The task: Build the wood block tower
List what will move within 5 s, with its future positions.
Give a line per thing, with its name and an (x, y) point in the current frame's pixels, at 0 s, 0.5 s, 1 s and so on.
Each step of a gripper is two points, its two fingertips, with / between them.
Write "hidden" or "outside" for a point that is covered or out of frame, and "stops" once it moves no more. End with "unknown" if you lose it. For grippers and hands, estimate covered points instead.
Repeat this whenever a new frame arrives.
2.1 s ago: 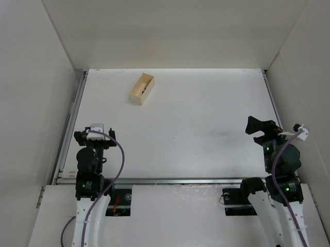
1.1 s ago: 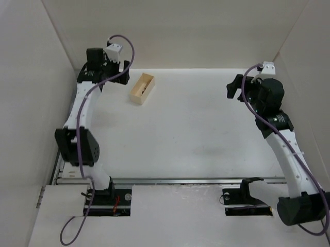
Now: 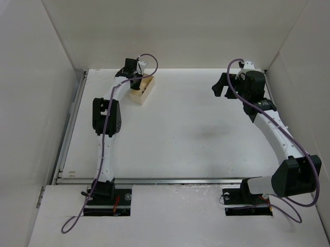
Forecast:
light wooden open box: (142, 89) (134, 85) (135, 87) (135, 90) (134, 92) (134, 93) (138, 92) (131, 90) (121, 93) (124, 95) (125, 96)
tan rectangular wood block: (145, 87) hidden hidden hidden (136, 96) (136, 97) hidden hidden (153, 96) stops
dark red roof block: (142, 93) hidden hidden hidden (136, 98) (136, 99) hidden hidden (145, 103) stops
robot's left gripper: (135, 87)/(137, 88) (128, 82)/(129, 83) (132, 84)/(135, 91) (135, 74)/(148, 85) (128, 84)/(142, 91) (129, 88)/(139, 93) (131, 87)/(140, 95) (134, 84)/(141, 92) (116, 86)/(127, 88) (118, 94)/(127, 94) (116, 96)/(130, 96)
robot's right gripper: (213, 87)/(229, 87) (212, 85)/(228, 86) (215, 89)/(230, 90) (217, 90)/(232, 92) (216, 91)/(231, 92) (217, 90)/(232, 91) (217, 90)/(232, 92) (217, 92)/(232, 93) (216, 93)/(231, 95) (209, 97)/(223, 98) (206, 98)/(220, 99)

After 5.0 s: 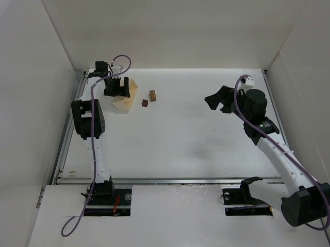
tan rectangular wood block: (153, 96) (153, 96) (153, 96) (153, 96) (153, 96) (153, 96) (153, 96) (153, 96) (153, 96) hidden (178, 70)
robot's left gripper: (116, 96)/(130, 97) (115, 96)/(125, 95) (124, 100)/(130, 98) (112, 101)/(122, 99) (108, 77)/(123, 77) (148, 81)/(161, 85) (151, 92)/(164, 97) (149, 96)/(161, 99) (153, 98)/(157, 99) (157, 86)/(161, 89) (178, 74)/(181, 79)
robot's right gripper: (206, 98)/(219, 99) (204, 97)/(218, 98) (204, 97)/(217, 98) (203, 98)/(216, 99) (201, 98)/(215, 99) (203, 97)/(217, 99) (206, 96)/(221, 99) (207, 96)/(221, 99) (208, 97)/(222, 100) (214, 73)/(229, 78) (202, 78)/(214, 79)

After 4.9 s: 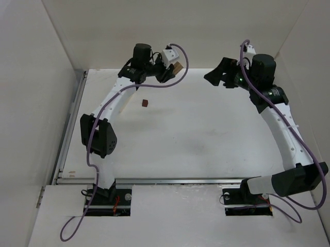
tan rectangular wood block: (176, 68) (189, 79) (190, 83) (191, 82) (191, 86) (191, 107) (190, 118) hidden hidden hidden (182, 116)
robot's left gripper: (173, 70)/(175, 75) (186, 80)/(187, 85) (187, 84)/(189, 89) (187, 84)/(189, 89) (181, 79)/(189, 95) (155, 99)/(164, 110) (147, 103)/(154, 108) (142, 101)/(152, 105) stops
robot's right gripper: (205, 76)/(219, 77) (193, 82)/(203, 84) (191, 79)/(198, 81) (192, 80)/(195, 81) (194, 80)/(198, 82) (192, 102)/(197, 103) (190, 113)/(195, 114) (186, 113)/(191, 113) (181, 114)/(186, 114) (177, 116)/(188, 114) (177, 107)/(190, 106)

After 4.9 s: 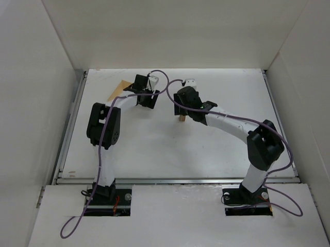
dark red roof block: hidden (145, 103) (147, 101) (161, 93) (177, 71) (180, 74) (179, 77) (180, 77) (180, 77) (180, 80) (191, 86)
robot's left gripper: (142, 101)/(153, 105) (144, 101)/(149, 103) (146, 101)/(149, 102) (159, 89)/(162, 90) (175, 67)/(176, 68) (178, 70)/(178, 71) (178, 73)/(179, 74) (178, 73)/(179, 74) (179, 73)/(179, 74) (177, 74)/(180, 77) (159, 78)/(169, 83)
robot's right gripper: (177, 108)/(189, 107) (177, 105)/(190, 104) (177, 104)/(190, 103) (183, 104)/(195, 101) (181, 96)/(189, 91) (181, 83)/(187, 81) (181, 78)/(186, 76) (179, 77)/(183, 76) (180, 76)/(182, 75) (180, 77)/(182, 77) (191, 83)/(194, 81)

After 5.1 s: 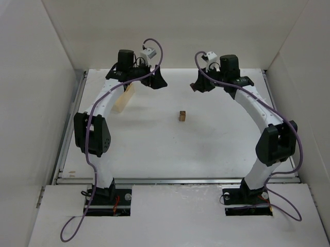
dark red roof block: (193, 87) (189, 96) (185, 104) (181, 109) (181, 109) (181, 110) stops
robot's left gripper: (157, 78)/(167, 84) (149, 79)/(162, 85) (135, 91)/(149, 95) (134, 94)/(149, 98) stops
robot's right gripper: (193, 87)/(197, 84) (189, 97)/(192, 93) (186, 107)/(186, 101) (181, 111)/(181, 106) (183, 111)/(182, 106) (183, 113)/(183, 108) stops

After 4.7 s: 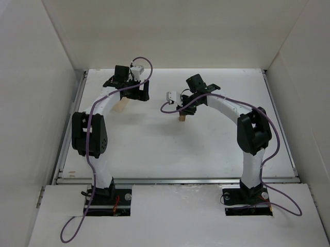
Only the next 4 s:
robot's left gripper: (134, 95)/(149, 98) (134, 95)/(149, 99) (134, 95)/(148, 99) (134, 97)/(148, 100) (134, 97)/(148, 100) (134, 97)/(148, 100) (132, 96)/(147, 99) (127, 97)/(144, 100) (127, 96)/(143, 99)
robot's right gripper: (183, 114)/(183, 109) (183, 114)/(183, 109) (182, 114)/(182, 110) (182, 114)/(182, 110) (182, 117)/(182, 107) (180, 112)/(183, 96) (223, 79)/(242, 80) (257, 94)/(273, 105) (262, 92)/(277, 105)

